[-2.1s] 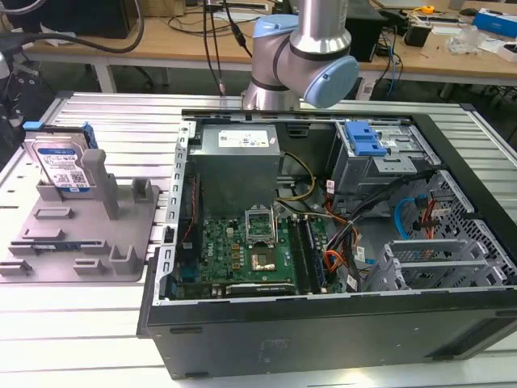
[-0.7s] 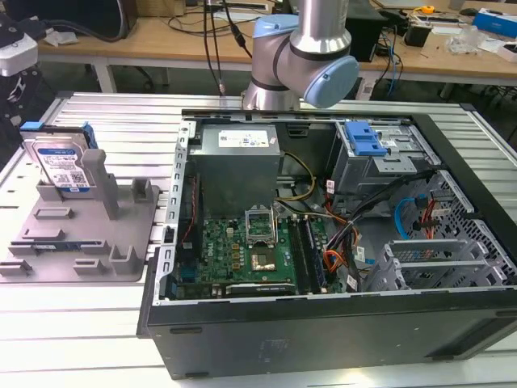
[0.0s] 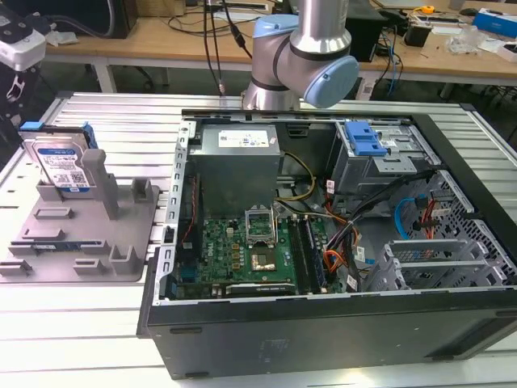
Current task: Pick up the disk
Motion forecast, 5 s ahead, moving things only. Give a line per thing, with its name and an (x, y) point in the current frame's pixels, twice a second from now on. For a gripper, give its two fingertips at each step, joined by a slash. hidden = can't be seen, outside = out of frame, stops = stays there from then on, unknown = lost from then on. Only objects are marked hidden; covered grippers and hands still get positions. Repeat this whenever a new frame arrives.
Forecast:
black gripper: (27, 141)/(34, 126) (29, 137)/(27, 127) (30, 134)/(22, 128) (30, 134)/(20, 130) (29, 134)/(18, 131) (26, 134)/(16, 129) (24, 134)/(17, 127) (23, 135)/(18, 124) (24, 134)/(19, 123) (25, 134)/(21, 121) (22, 134)/(24, 118)

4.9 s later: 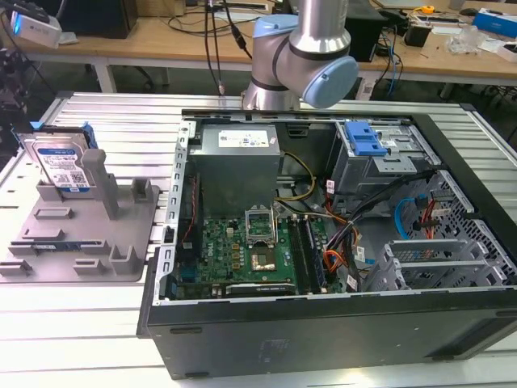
black gripper: (25, 133)/(22, 120) (12, 132)/(32, 113) (17, 119)/(36, 102) (19, 123)/(36, 105) (20, 131)/(34, 111) (21, 133)/(35, 114) (22, 135)/(36, 116) (23, 137)/(37, 118) (25, 139)/(39, 121) (26, 141)/(40, 123) (28, 144)/(41, 126)

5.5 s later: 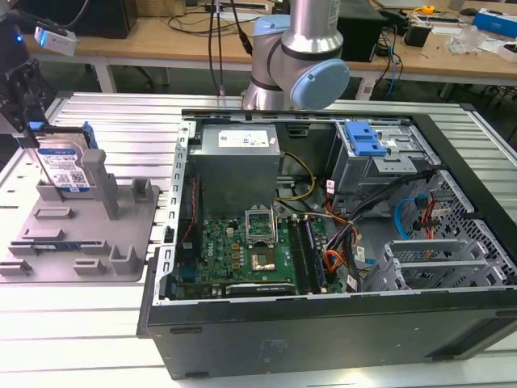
black gripper: (30, 147)/(43, 129) (31, 149)/(44, 130) (31, 151)/(44, 132) (32, 153)/(45, 133) (33, 154)/(45, 134) (33, 154)/(45, 135) (33, 154)/(45, 136) (35, 153)/(43, 139) stops

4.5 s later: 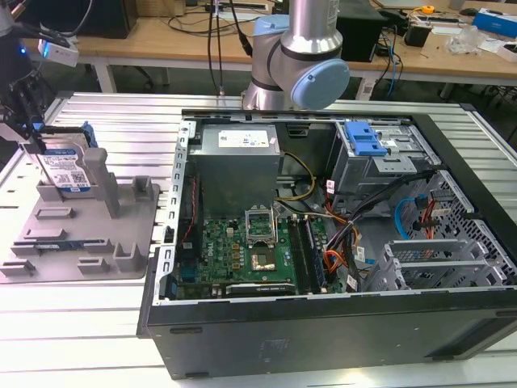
hard disk in blue caddy: (63, 162) (63, 161) (61, 158) (57, 149) (51, 135) (42, 114) (30, 86) (22, 67) (17, 54) (15, 50) (13, 45)
black gripper: (36, 153)/(42, 141) (35, 152)/(42, 141) (34, 149)/(40, 138) (28, 138)/(35, 127) (19, 122)/(26, 111) (13, 111)/(20, 99) outside outside outside outside outside

